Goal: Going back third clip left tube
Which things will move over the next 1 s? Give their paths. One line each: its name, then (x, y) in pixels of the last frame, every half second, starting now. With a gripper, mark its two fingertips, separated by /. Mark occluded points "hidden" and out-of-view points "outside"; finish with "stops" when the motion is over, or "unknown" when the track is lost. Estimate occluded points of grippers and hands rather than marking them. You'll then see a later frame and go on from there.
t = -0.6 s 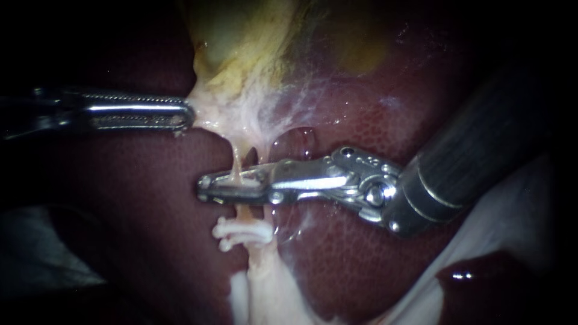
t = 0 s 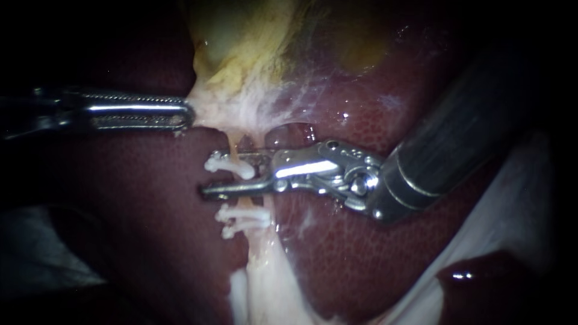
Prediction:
right gripper: (212, 156)/(201, 191) (233, 155)/(222, 191) (272, 165)/(265, 209)

